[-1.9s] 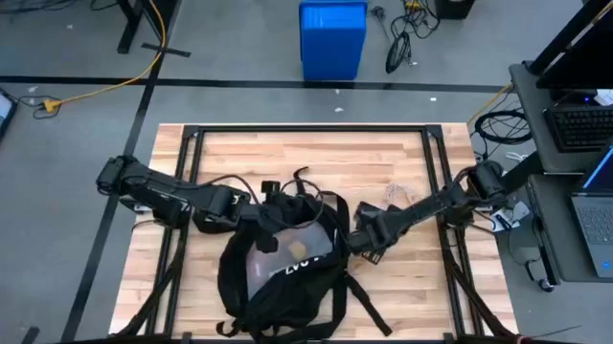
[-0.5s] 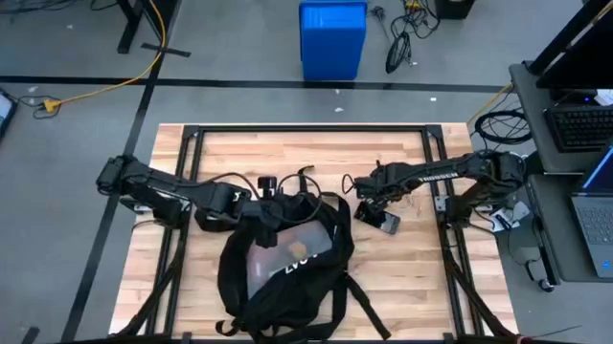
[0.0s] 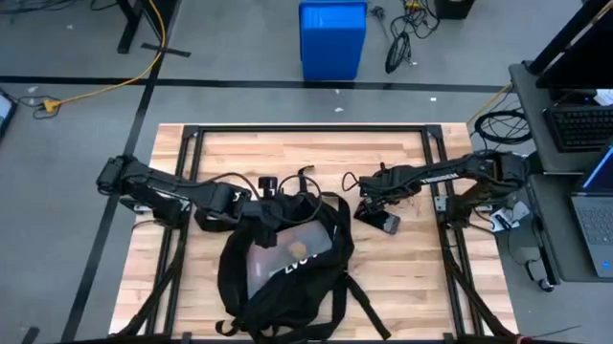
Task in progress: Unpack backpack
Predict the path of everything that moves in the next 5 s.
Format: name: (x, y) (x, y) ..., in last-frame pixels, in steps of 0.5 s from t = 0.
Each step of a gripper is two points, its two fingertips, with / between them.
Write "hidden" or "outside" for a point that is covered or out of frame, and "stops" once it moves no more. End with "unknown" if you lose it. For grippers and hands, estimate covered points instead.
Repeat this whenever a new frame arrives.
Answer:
coiled white cable: (399, 197) (399, 197) hidden hidden hidden (302, 216) (291, 228) (293, 232) (297, 229) (304, 230) (305, 228)
right gripper: (386, 194)/(391, 208) (391, 195)/(394, 205) (385, 194)/(386, 200) (359, 202)/(359, 207) (327, 212)/(328, 217) (302, 221)/(303, 226) (291, 227)/(292, 233) (290, 228)/(293, 239) (299, 237)/(303, 253) (321, 256)/(326, 271) (328, 259)/(335, 274)

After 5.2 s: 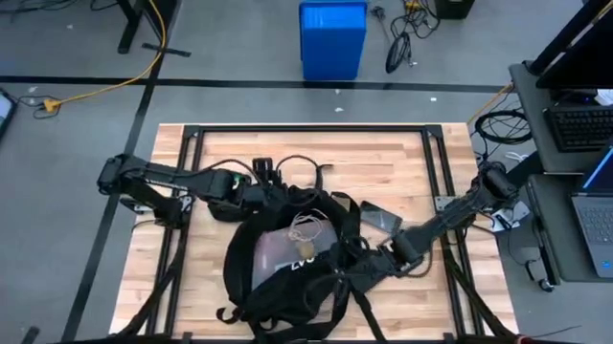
black backpack: (290, 260) (290, 260) (290, 260) (288, 256) (267, 211) stops
coiled white cable: (305, 227) (305, 227) (305, 227) (298, 222) (277, 177) stops
black smartphone: (380, 218) (380, 218) (380, 218) (380, 218) (379, 216) (379, 216) (379, 216) (379, 216) (375, 220) (366, 227) (356, 236)
translucent plastic container: (294, 254) (294, 254) (294, 254) (290, 247) (270, 202) stops
left gripper: (304, 198)/(302, 205) (296, 204)/(299, 220) (293, 220)/(299, 235) (292, 223)/(299, 238) (292, 222)/(299, 237) (302, 202)/(305, 217) (316, 202)/(313, 218) stops
right gripper: (329, 259)/(336, 273) (340, 284)/(350, 278) (326, 292)/(339, 283) (307, 269)/(319, 259) (290, 232)/(295, 221) (324, 242)/(334, 231) (368, 249)/(383, 238) (368, 229)/(383, 221) (362, 226)/(378, 219) (357, 231)/(371, 225) (352, 239)/(364, 233)

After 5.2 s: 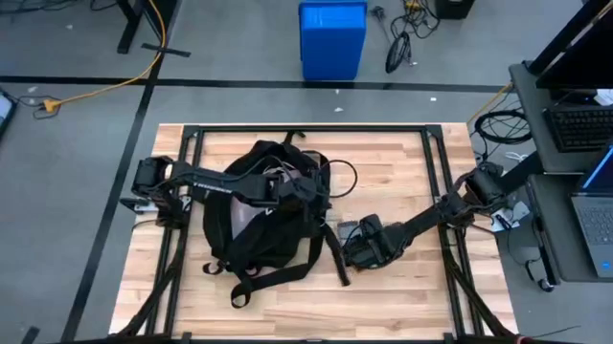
black smartphone: (351, 239) (348, 246) (346, 255) (354, 269) (362, 279) (362, 281) (363, 279) (363, 278) (362, 275) stops
left gripper: (319, 205)/(315, 222) (320, 210)/(315, 227) (320, 211)/(315, 227) (323, 217)/(317, 234) (328, 226)/(320, 242) (336, 237)/(328, 253) (338, 243)/(332, 258) (340, 250)/(336, 260) (342, 254)/(340, 262) stops
right gripper: (350, 242)/(361, 236) (342, 253)/(356, 247) (340, 262)/(353, 255) (350, 280)/(364, 273) (360, 297)/(374, 290) (363, 301)/(377, 293) (365, 296)/(379, 287) (367, 295)/(379, 286) (366, 292)/(378, 283) (365, 286)/(375, 276) (368, 287)/(378, 278)

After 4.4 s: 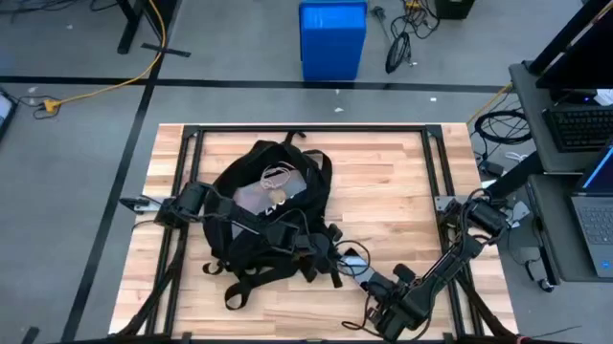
right gripper: (364, 286)/(374, 276) (367, 287)/(377, 278) (371, 289)/(380, 279) (374, 290)/(383, 280) (373, 288)/(382, 278) (367, 282)/(376, 271) (363, 277)/(372, 267) (361, 274)/(370, 264) (360, 272)/(368, 262) stops

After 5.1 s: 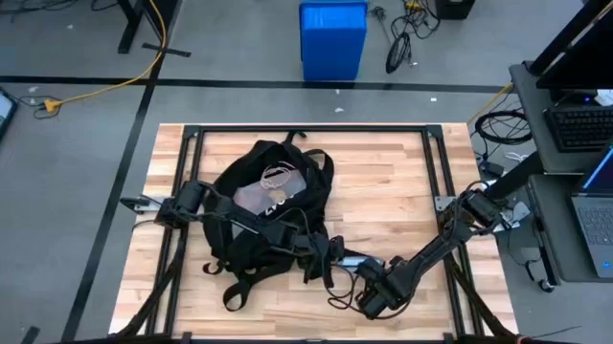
right gripper: (361, 269)/(368, 259) (361, 264)/(368, 254) (362, 264)/(369, 254) (365, 262)/(372, 253) (369, 261)/(375, 251) (373, 261)/(379, 250) (375, 260)/(380, 250) (371, 262)/(376, 251) (368, 263)/(372, 251) (366, 264)/(370, 252) (362, 265)/(365, 252)

